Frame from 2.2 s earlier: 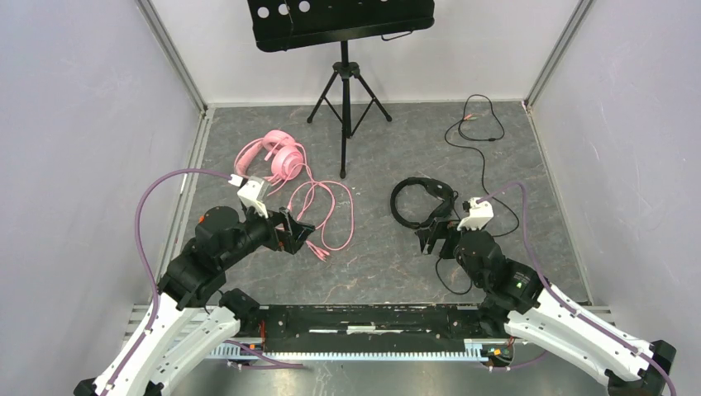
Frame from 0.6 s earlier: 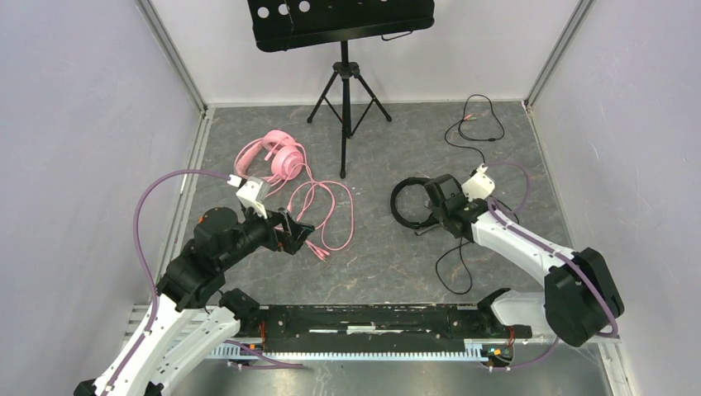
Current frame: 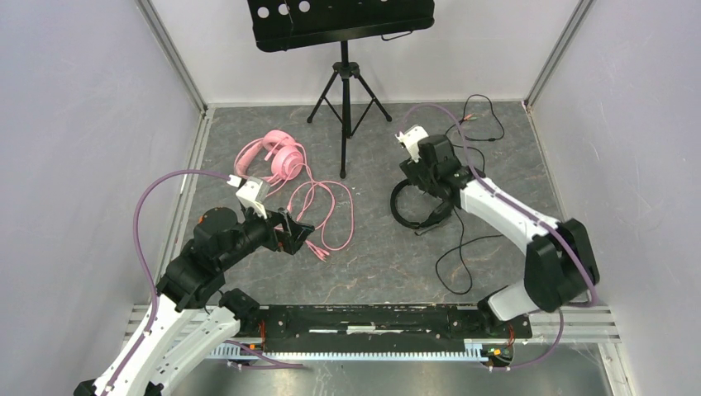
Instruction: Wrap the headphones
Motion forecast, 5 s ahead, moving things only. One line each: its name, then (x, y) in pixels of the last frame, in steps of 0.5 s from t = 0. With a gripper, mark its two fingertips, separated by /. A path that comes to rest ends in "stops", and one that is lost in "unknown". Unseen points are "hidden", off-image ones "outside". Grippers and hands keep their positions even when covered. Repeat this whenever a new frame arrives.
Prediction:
black headphones: (423, 203) (422, 204) (408, 208) (394, 212) (387, 216) (381, 223) (370, 231) (368, 233) (368, 235) (367, 236) (351, 231)
robot's left gripper: (287, 216)/(313, 226) (287, 216)/(313, 226) (287, 216)/(313, 226) (286, 215)/(311, 225) (290, 192)/(316, 215) (318, 170)/(339, 204) (349, 188)/(360, 217) (349, 190)/(357, 211) (344, 188)/(354, 212) (350, 196)/(354, 206) (335, 195)/(335, 197)
robot's right gripper: (425, 178)/(447, 163) (434, 189)/(447, 175) (433, 188)/(438, 183) (408, 191)/(414, 188) (390, 226)/(393, 226) (384, 228)/(385, 228) (368, 239)/(369, 239) (366, 242)/(367, 242) (365, 241)/(366, 242) (364, 244)/(364, 244) (370, 223)/(374, 222)

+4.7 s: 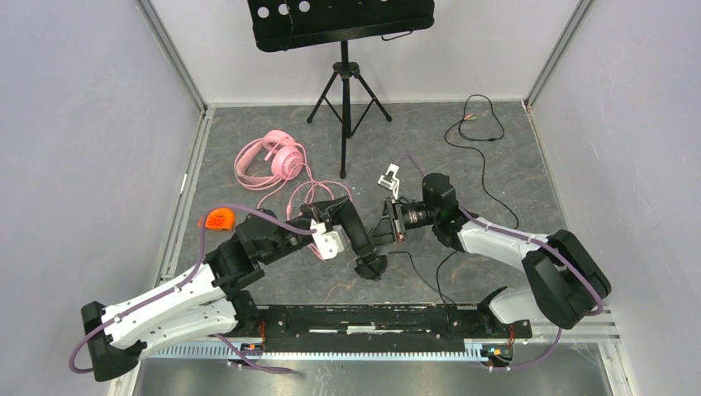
black headphones: (363, 237) (343, 227) (335, 198) (339, 191) (343, 197) (346, 208) (347, 228) (349, 248) (348, 259) (342, 250) (334, 230)
robot's left gripper: (350, 199)/(351, 201) (315, 190)/(317, 192) (298, 182)/(300, 183) (306, 186)/(307, 186) (312, 188)/(314, 188) (324, 200)/(325, 200) (334, 227)/(335, 227) (332, 236)/(333, 237) (325, 237)/(326, 238) (316, 228)/(317, 229) (302, 211)/(304, 212)
robot's right gripper: (363, 245)/(364, 245) (383, 202)/(391, 197) (399, 218)/(408, 201) (385, 245)/(392, 225) (380, 263)/(386, 248) (385, 243)/(385, 243) (390, 220)/(390, 220) (383, 204)/(383, 204) (386, 199)/(386, 199) (384, 204)/(384, 204) (366, 227)/(366, 227)

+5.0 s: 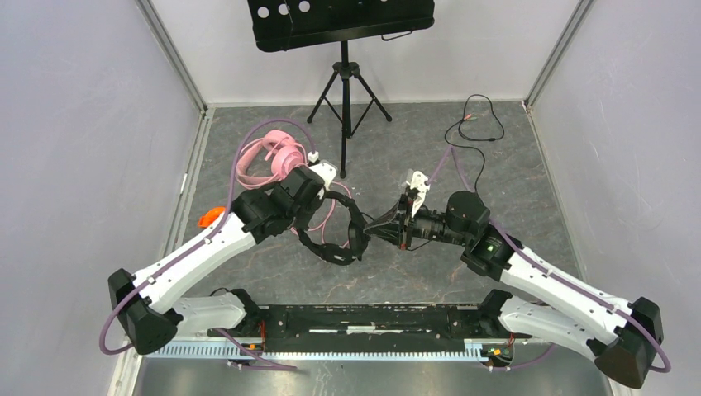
black headphones: (333, 229) (341, 213) (344, 203) (344, 200) (345, 198) (346, 195) (347, 191) (349, 191) stops
robot's left gripper: (302, 210)/(303, 211) (304, 203)/(306, 203) (309, 200)/(311, 200) (311, 200)/(313, 200) (316, 201)/(318, 200) (317, 199)/(318, 199) (318, 198)/(320, 197) (325, 198)/(326, 198) (327, 197)/(329, 197) (330, 197)/(331, 197) (334, 199)/(335, 198)
robot's right gripper: (365, 228)/(365, 228) (352, 240)/(352, 238) (345, 244)/(345, 243) (335, 239)/(335, 239) (331, 232)/(331, 232) (338, 240)/(339, 236) (345, 248)/(347, 242) (357, 254)/(359, 248) (356, 253)/(358, 245) (346, 245)/(350, 234) (343, 239)/(343, 239)

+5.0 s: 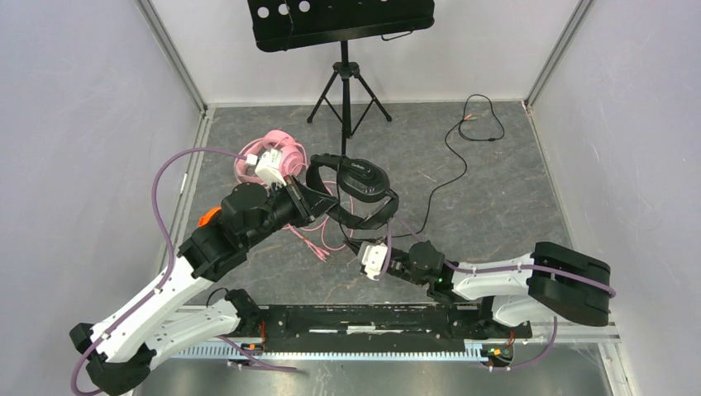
black headphones: (353, 191) (349, 195) (352, 188) (352, 184) (354, 198) (357, 224) (360, 246) (350, 251) (338, 240) (334, 236) (333, 232)
robot's left gripper: (335, 199)/(336, 199) (327, 199)/(328, 199) (326, 193)/(327, 193) (320, 183)/(322, 183) (330, 204)/(332, 205) (328, 220)/(329, 220) (332, 234)/(333, 235) (325, 231)/(326, 232) (314, 207)/(315, 209) (311, 203)/(312, 204) (307, 200)/(308, 201)
robot's right gripper: (343, 239)/(343, 239) (362, 237)/(362, 237) (365, 250)/(365, 250) (364, 261)/(364, 261) (383, 237)/(383, 237) (408, 211)/(409, 211) (416, 204)/(417, 204) (393, 203)/(393, 203) (374, 229)/(374, 229) (367, 248)/(367, 248) (350, 253)/(350, 251)

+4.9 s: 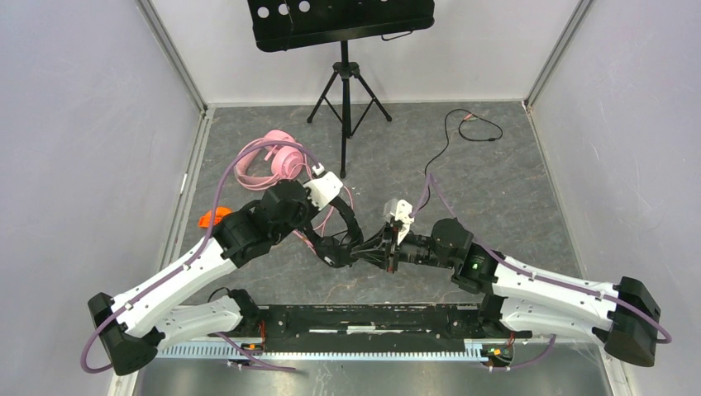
black headphones: (333, 233) (334, 224) (341, 219) (343, 212) (345, 205) (345, 200) (345, 195) stops
robot's left gripper: (309, 199)/(310, 201) (305, 200)/(306, 201) (308, 203)/(310, 204) (309, 206)/(311, 206) (311, 204)/(313, 204) (314, 202)/(315, 202) (317, 198)/(318, 198) (317, 197)/(318, 197) (322, 198)/(323, 198) stops
robot's right gripper: (351, 253)/(351, 252) (347, 244)/(347, 242) (342, 232)/(343, 231) (341, 230)/(342, 228) (342, 228)/(343, 225) (345, 226)/(347, 222) (340, 227)/(342, 222) (343, 231)/(345, 226) (353, 243)/(356, 235) (357, 240)/(361, 230) (356, 229)/(360, 219)

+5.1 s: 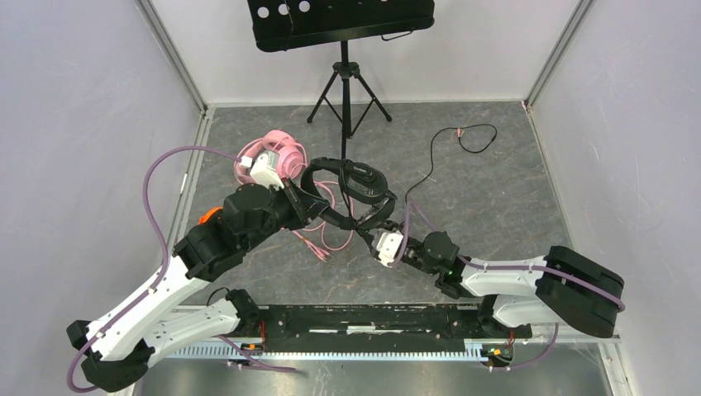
black headphones: (349, 194) (349, 192) (349, 189) (350, 197) (361, 225) (363, 245) (352, 245) (339, 233) (334, 226) (334, 222) (334, 219)
robot's left gripper: (325, 201)/(326, 201) (326, 200)/(327, 200) (324, 197)/(325, 197) (323, 196)/(324, 196) (333, 218)/(334, 219) (336, 233)/(337, 234) (327, 228)/(328, 229) (306, 209)/(307, 210) (302, 198)/(303, 199) stops
robot's right gripper: (356, 227)/(360, 218) (362, 224)/(362, 224) (375, 229)/(375, 229) (386, 225)/(386, 225) (409, 206)/(410, 205) (415, 199)/(416, 198) (400, 193)/(400, 193) (379, 208)/(379, 208) (370, 228)/(370, 228) (359, 232)/(359, 231) (351, 232)/(352, 230)

